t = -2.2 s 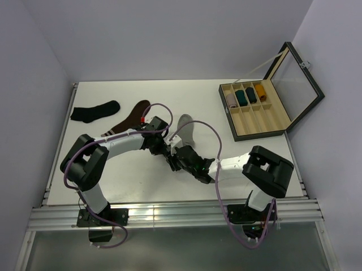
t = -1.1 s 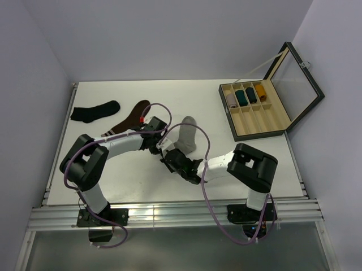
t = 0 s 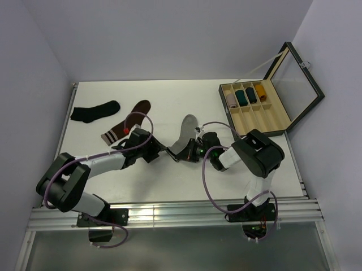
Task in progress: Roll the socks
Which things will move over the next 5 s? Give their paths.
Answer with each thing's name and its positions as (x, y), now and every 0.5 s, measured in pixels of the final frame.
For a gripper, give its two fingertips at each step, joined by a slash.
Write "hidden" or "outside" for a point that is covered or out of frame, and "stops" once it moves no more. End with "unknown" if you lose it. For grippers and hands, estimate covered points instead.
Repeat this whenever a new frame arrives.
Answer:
robot's left gripper: (159, 155)/(166, 148) (165, 155)/(171, 150) (170, 152)/(172, 151) (170, 152)/(171, 151) (169, 153)/(171, 151) (168, 152)/(170, 151) (165, 150)/(167, 149) (157, 154)/(166, 146) (157, 154)/(166, 146) (162, 156)/(169, 150) (167, 153)/(168, 152)
robot's right gripper: (176, 157)/(176, 157) (176, 157)/(176, 157) (177, 157)/(178, 157) (172, 148)/(178, 146) (170, 159)/(175, 156) (170, 160)/(176, 155) (171, 154)/(172, 153) (172, 154)/(172, 154) (173, 157)/(173, 157) stops

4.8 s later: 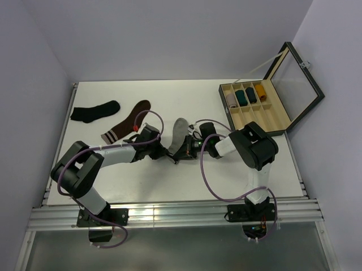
robot's left gripper: (167, 153)/(167, 152) (167, 153)/(167, 153) (167, 153)/(168, 153) (166, 152)/(167, 152) (155, 156)/(165, 148) (160, 157)/(168, 150) (164, 155)/(167, 152) stops
robot's right gripper: (173, 158)/(173, 158) (170, 154)/(176, 152) (169, 163)/(175, 158) (173, 160)/(173, 160) (174, 158)/(174, 158) (173, 159)/(173, 159) (173, 160)/(173, 160) (172, 153)/(177, 151) (167, 162)/(173, 155) (166, 165)/(173, 158) (169, 160)/(170, 159)

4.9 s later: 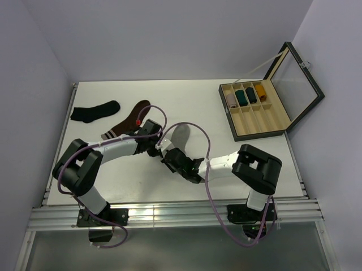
robot's left gripper: (164, 153)/(165, 152) (155, 154)/(164, 147) (155, 156)/(162, 150) (158, 156)/(164, 152) (162, 154)/(165, 152) (162, 154)/(165, 152) (162, 154)/(165, 153) (157, 157)/(164, 152) (154, 158)/(163, 150) (157, 156)/(164, 150) (162, 154)/(165, 152)

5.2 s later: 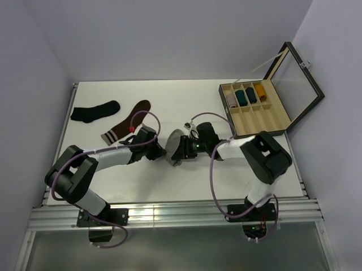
grey sock: (175, 147) (174, 147) (174, 147) (174, 147) (171, 148) (168, 150) (166, 150) (167, 151) (167, 150) (171, 150) (172, 151)
robot's left gripper: (163, 154)/(165, 152) (163, 153)/(166, 152) (163, 153)/(166, 152) (161, 151)/(164, 150) (153, 156)/(161, 150) (152, 159)/(159, 153) (154, 159)/(159, 155) (157, 156)/(158, 155) (159, 155)/(159, 154) (161, 154)/(161, 154) (163, 153)/(164, 152)
robot's right gripper: (172, 158)/(176, 158) (167, 159)/(174, 153) (166, 165)/(172, 158) (168, 158)/(168, 158) (166, 160)/(166, 160) (165, 162)/(165, 162) (165, 162)/(165, 162) (165, 157)/(168, 156) (169, 146)/(173, 145) (176, 147)/(181, 147) (168, 152)/(172, 150)

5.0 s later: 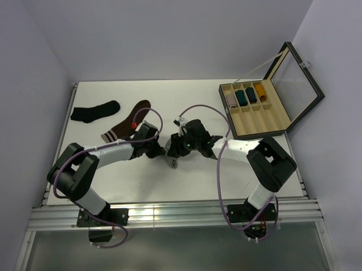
robot's left gripper: (163, 153)/(164, 152) (162, 153)/(165, 152) (156, 158)/(165, 151) (156, 157)/(164, 150) (158, 152)/(164, 147) (161, 149)/(164, 147) (159, 151)/(161, 149) (159, 151)/(162, 150) (159, 151)/(162, 149) (153, 153)/(163, 147) (148, 158)/(157, 149)
robot's right gripper: (168, 154)/(172, 152) (171, 157)/(171, 157) (171, 156)/(171, 156) (170, 154)/(170, 154) (171, 154)/(171, 154) (171, 153)/(176, 152) (166, 159)/(173, 152) (162, 165)/(168, 156) (166, 159)/(168, 156) stops

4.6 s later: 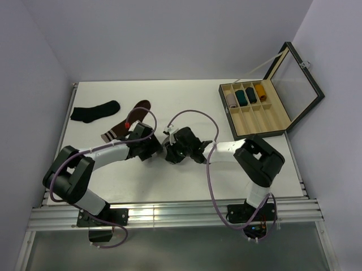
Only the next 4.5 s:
robot's left gripper: (151, 155)/(161, 148) (148, 158)/(157, 149) (146, 159)/(156, 148) (154, 158)/(161, 149) (158, 154)/(159, 153) stops
robot's right gripper: (168, 159)/(169, 157) (165, 159)/(167, 158) (165, 160)/(166, 159) (164, 160)/(165, 159) (164, 160)/(165, 159) (164, 146)/(168, 144) (167, 146)/(171, 146) (172, 145)/(177, 145) (162, 148)/(166, 145) (162, 165)/(167, 159)

